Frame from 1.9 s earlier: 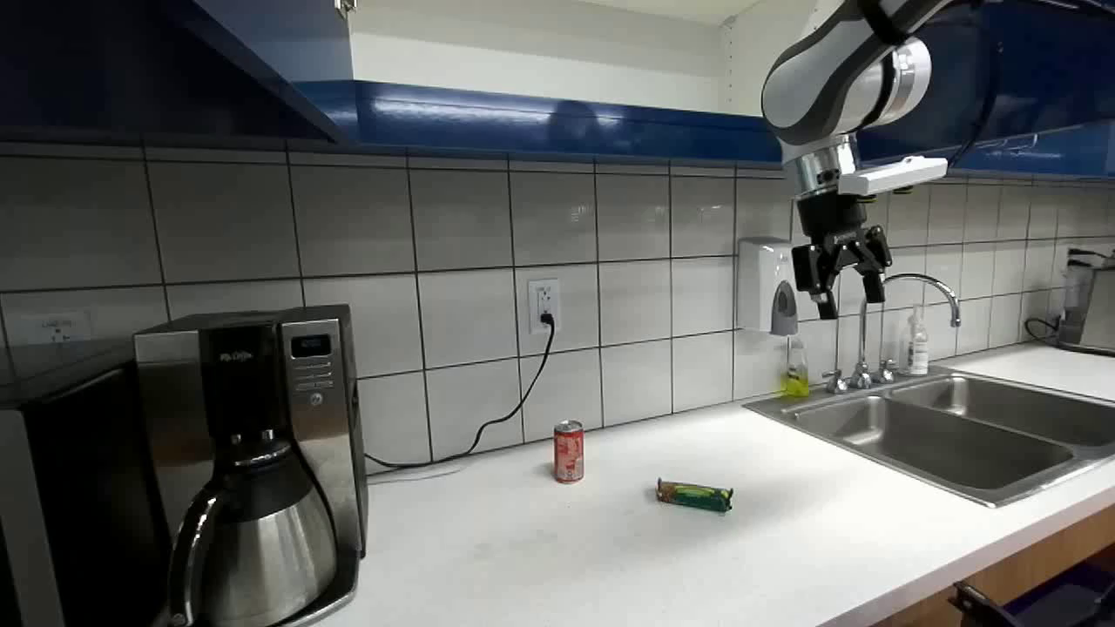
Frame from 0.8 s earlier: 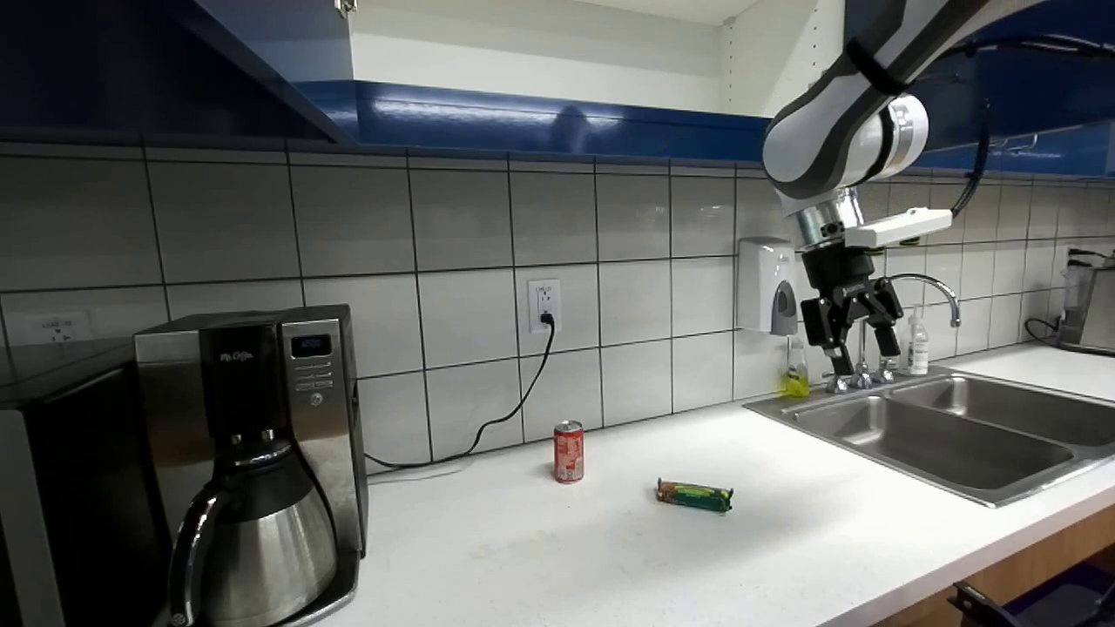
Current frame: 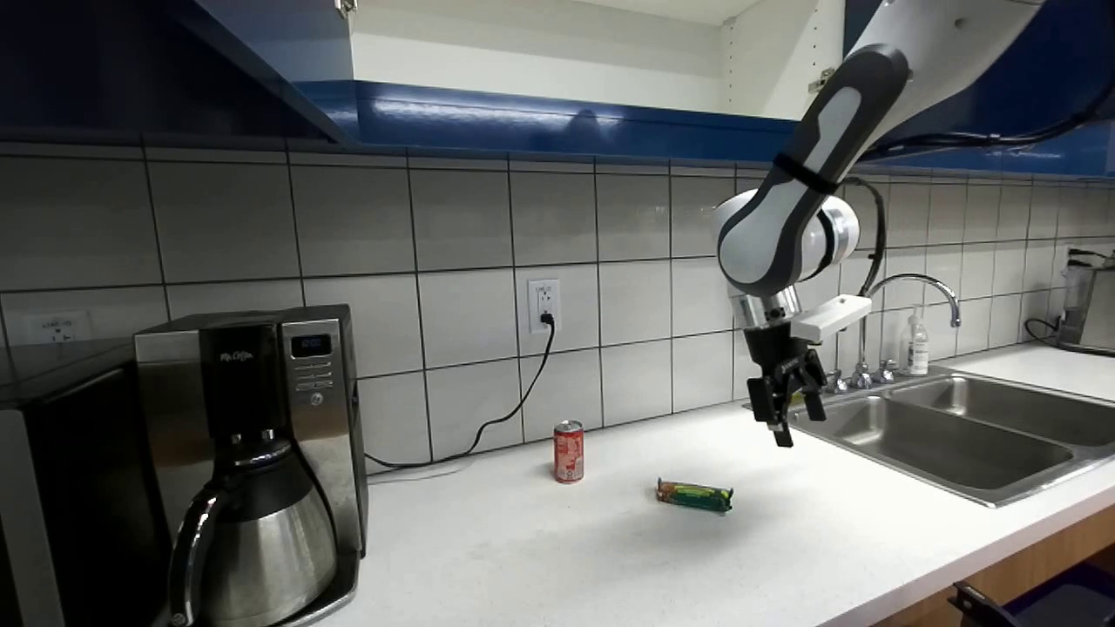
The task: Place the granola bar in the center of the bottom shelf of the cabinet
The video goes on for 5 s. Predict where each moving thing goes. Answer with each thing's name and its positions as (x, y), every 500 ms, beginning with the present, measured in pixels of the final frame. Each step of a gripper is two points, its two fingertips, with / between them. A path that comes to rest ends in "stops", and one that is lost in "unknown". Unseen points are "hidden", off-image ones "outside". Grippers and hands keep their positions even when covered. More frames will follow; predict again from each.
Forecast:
green granola bar: (693, 496) (693, 496) (693, 496) (693, 496) (693, 496) (693, 496) (694, 495) (697, 493) (696, 479) (701, 455) (723, 441)
gripper: (816, 420)/(789, 445) (761, 435)/(737, 461) (735, 446)/(714, 472) (718, 467)/(702, 496) (706, 474)/(695, 504) (706, 477)/(696, 506) (704, 493)/(699, 507) (705, 493)/(699, 507) (705, 479)/(696, 491) (708, 450)/(696, 461) (729, 441)/(715, 451)

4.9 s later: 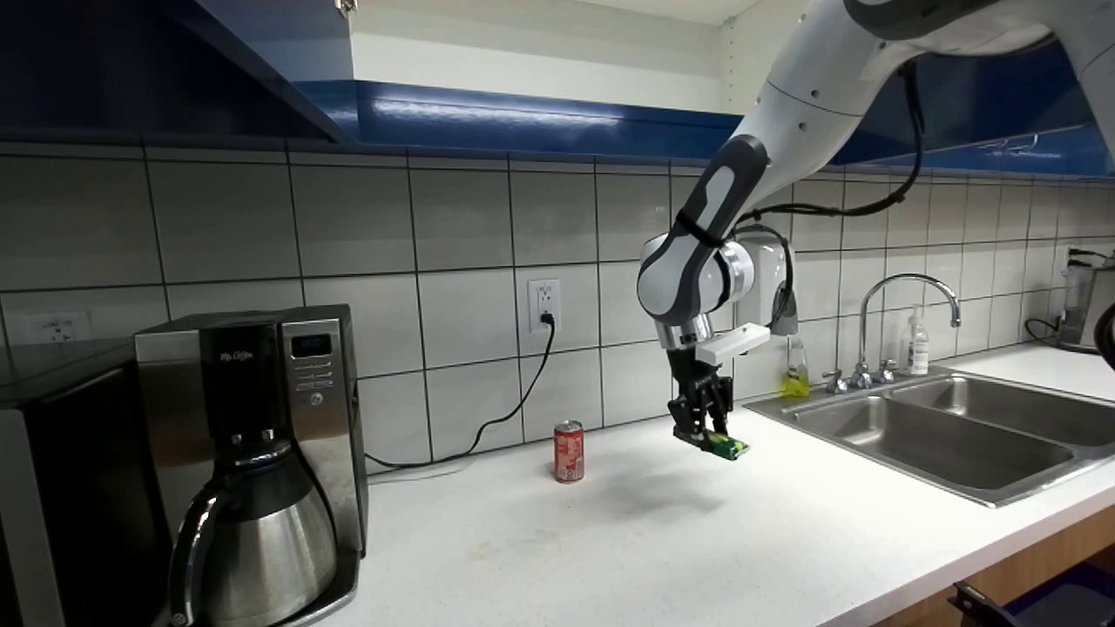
green granola bar: (713, 441) (752, 442) (794, 448) (821, 437) (842, 392) (849, 327) (852, 258) (832, 182) (817, 120) (803, 70) (782, 34)
gripper: (722, 442)/(708, 452) (761, 442)/(746, 451) (808, 449)/(792, 459) (836, 443)/(819, 453) (853, 394)/(836, 404) (889, 329)/(872, 337) (874, 262)/(855, 269) (846, 187)/(826, 192) (828, 124)/(807, 127) (817, 71)/(795, 73) (798, 38)/(775, 39)

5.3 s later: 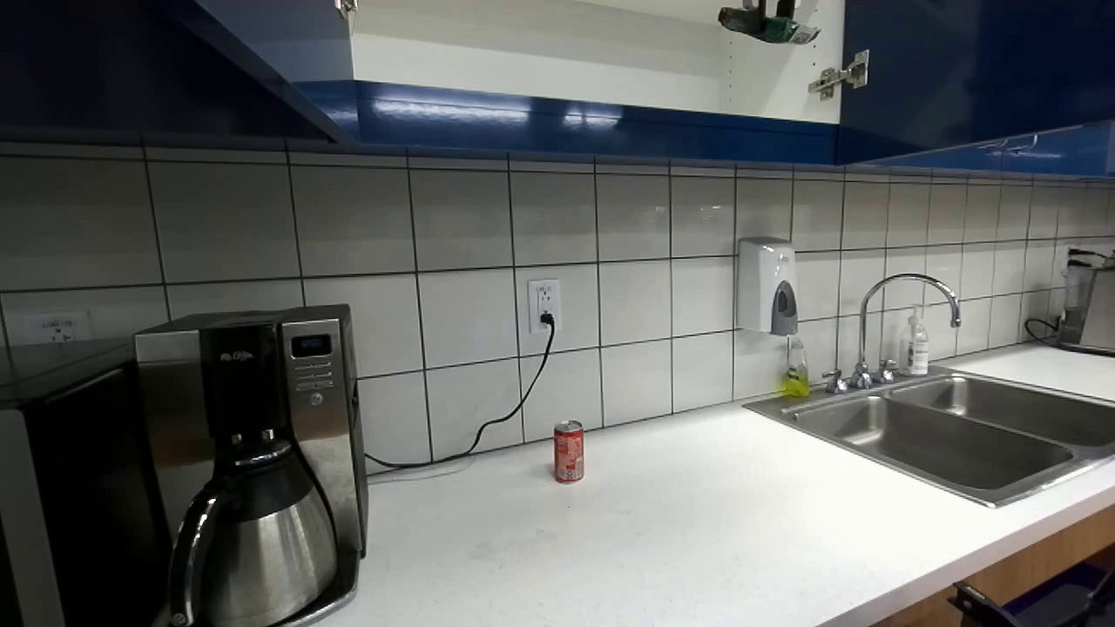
green granola bar: (767, 26) (718, 28) (691, 38) (668, 51) (654, 61) (645, 69) (637, 83) (635, 93) (636, 100) stops
gripper: (779, 34)/(757, 34) (728, 36)/(705, 35) (703, 47)/(680, 46) (679, 62)/(657, 61) (666, 70)/(644, 69) (656, 78)/(634, 77) (648, 92)/(626, 91) (644, 102)/(622, 101) (647, 107)/(616, 107) (658, 109)/(612, 108) (666, 105)/(620, 104)

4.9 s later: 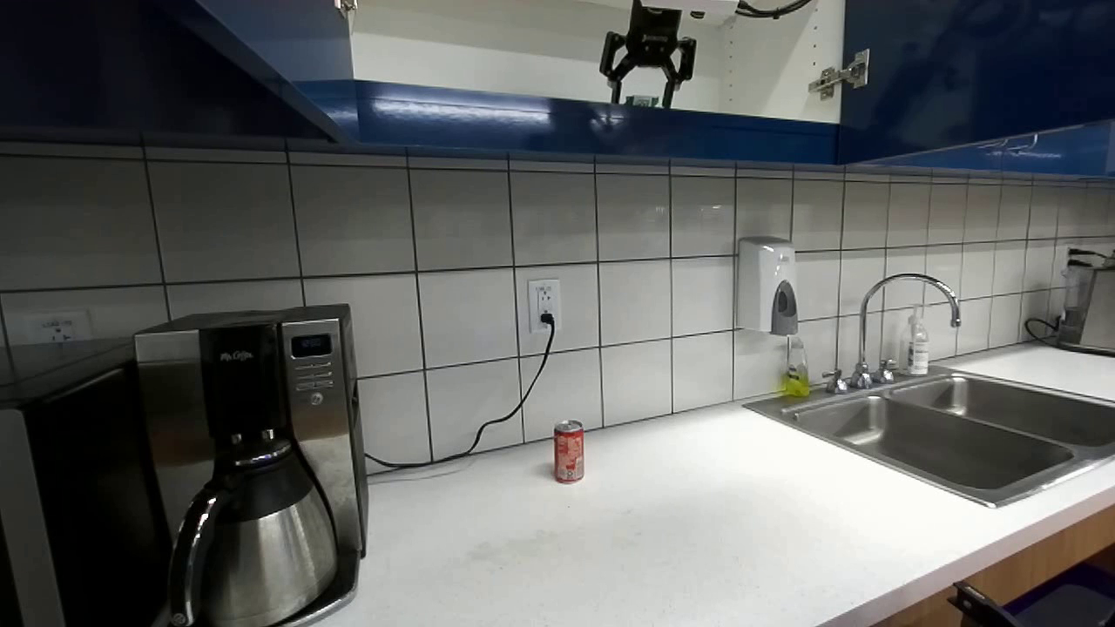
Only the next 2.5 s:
gripper: (664, 107)/(617, 106) (670, 100)/(624, 100) (677, 97)/(629, 96) (693, 82)/(644, 80) (717, 62)/(666, 60) (760, 71)/(707, 69)

